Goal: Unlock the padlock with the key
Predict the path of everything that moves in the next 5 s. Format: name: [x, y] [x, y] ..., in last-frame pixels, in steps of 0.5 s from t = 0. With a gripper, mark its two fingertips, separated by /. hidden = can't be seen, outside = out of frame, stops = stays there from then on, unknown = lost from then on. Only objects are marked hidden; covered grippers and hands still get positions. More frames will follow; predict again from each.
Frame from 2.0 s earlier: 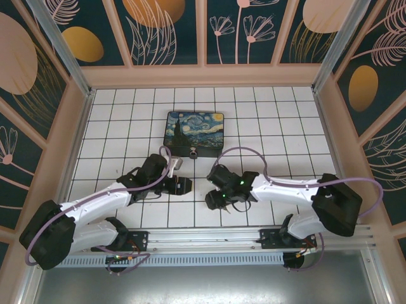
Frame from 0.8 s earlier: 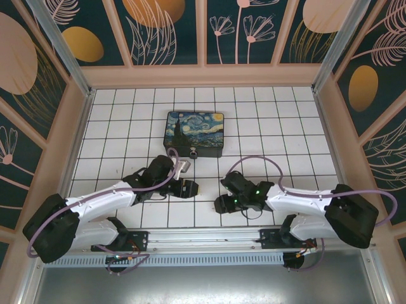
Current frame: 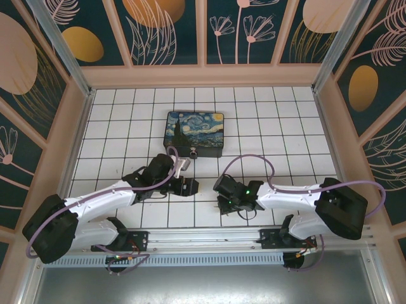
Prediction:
small metal keys on a ring: [222, 208] hidden [209, 185] [206, 181] [206, 179] stops
robot's left gripper: [191, 186]/[199, 187] [197, 180]/[202, 181] [204, 168]/[205, 169] stops
robot's right gripper: [223, 205]/[224, 205] [220, 196]/[220, 196] [208, 181]/[208, 180] [206, 179]/[206, 179] [206, 176]/[206, 176] stops

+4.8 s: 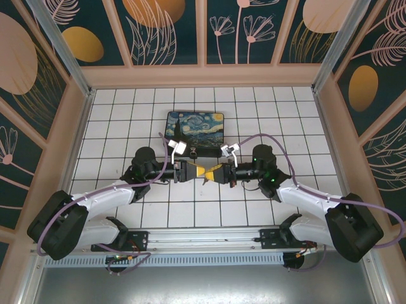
small metal keys on a ring: [204, 179] [204, 178] [204, 177] [204, 177] hidden [202, 161] stops
robot's left gripper: [204, 169]/[204, 170] [204, 170]/[204, 171] [203, 170]/[204, 170] [203, 168]/[203, 168] [202, 163]/[202, 163] [198, 154]/[198, 154] stops
robot's right gripper: [206, 174]/[206, 174] [206, 174]/[206, 174] [205, 174]/[205, 174] [206, 173]/[207, 170] [207, 161]/[212, 157] [196, 167]/[202, 161] [205, 171]/[212, 164] [202, 167]/[208, 160] [202, 169]/[206, 163] [203, 165]/[207, 161] [203, 164]/[207, 160]

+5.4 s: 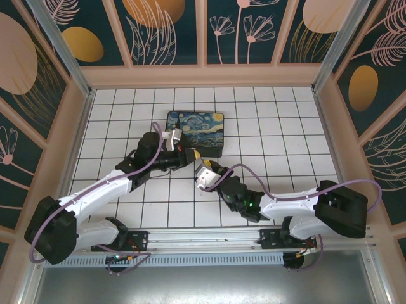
small metal keys on a ring: [203, 161] [207, 157] [211, 157] [208, 166] [207, 164] [207, 164] stops
robot's left gripper: [199, 155]/[199, 155] [194, 157]/[200, 154] [198, 150]/[203, 150] [206, 149]/[208, 150] [205, 153]/[207, 154] stops
robot's right gripper: [205, 162]/[206, 161] [206, 161]/[206, 161] [216, 155]/[216, 155] [211, 168]/[211, 168] [210, 163]/[210, 163] [209, 162]/[209, 162] [209, 162]/[209, 162] [208, 162]/[208, 161] [217, 160]/[220, 157] [210, 159]/[212, 156] [209, 157]/[211, 155]

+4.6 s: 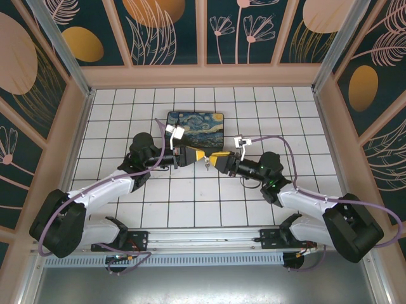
small metal keys on a ring: [207, 163] [206, 161] [204, 160] [204, 158] [204, 158] [206, 158] [209, 157] [215, 155] [221, 154] [227, 152] [229, 154]
robot's left gripper: [204, 153]/[204, 154] [204, 153]/[204, 153] [203, 151]/[203, 151] [202, 150]/[202, 150] [202, 150]/[202, 150] [201, 149]/[202, 150] [183, 151]/[192, 150] [178, 168]/[193, 167] [186, 160]/[199, 160] [189, 155]/[199, 155] [191, 155]/[197, 154]
robot's right gripper: [210, 157]/[212, 155] [209, 156]/[210, 154] [207, 156]/[208, 154] [206, 157]/[207, 155] [205, 157]/[205, 156] [204, 156]/[204, 156] [213, 156]/[213, 156] [225, 151]/[225, 151] [227, 150]/[227, 150] [229, 153]/[229, 153] [230, 154]/[230, 154]

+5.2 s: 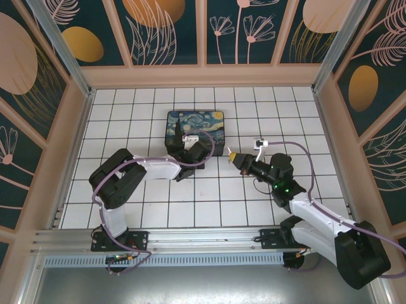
small metal keys on a ring: [230, 155] [235, 145] [238, 145] [223, 161] [211, 168] [213, 165] [222, 166] stops
black box with Starry Night lid: [195, 134] [196, 143] [206, 148] [206, 147] [206, 148] [202, 157] [208, 161] stops
small padlock: hidden hidden hidden [206, 131] [206, 132] [201, 142] [206, 147] stops
robot's left gripper: [191, 156]/[197, 156] [190, 160]/[196, 161] [199, 140]/[208, 140] [172, 111]/[188, 110] [173, 118]/[185, 119] [180, 136]/[188, 138] [183, 130]/[195, 132] [193, 127]/[206, 134] [193, 132]/[205, 140] [194, 129]/[206, 138] [198, 133]/[209, 143]
robot's right gripper: [231, 154]/[231, 154] [236, 145]/[236, 145] [240, 145]/[240, 145] [228, 159]/[228, 159] [213, 167]/[213, 167] [214, 164]/[215, 164] [224, 165]/[224, 165] [225, 167]/[225, 167] [223, 167]/[223, 167] [221, 165]/[221, 165] [221, 162]/[221, 162]

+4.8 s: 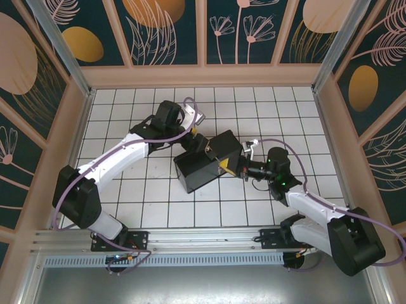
small padlock: [207, 148] [206, 147] [207, 148] [208, 149] hidden hidden hidden hidden hidden [210, 156] [210, 156]
robot's left gripper: [197, 132]/[208, 141] [196, 128]/[208, 138] [197, 125]/[209, 134] [198, 130]/[209, 141] [203, 127]/[214, 142] [206, 132]/[216, 148] [206, 132]/[216, 149] [194, 130]/[209, 142] [195, 134]/[210, 147] [195, 137]/[210, 151] [195, 137]/[210, 151]

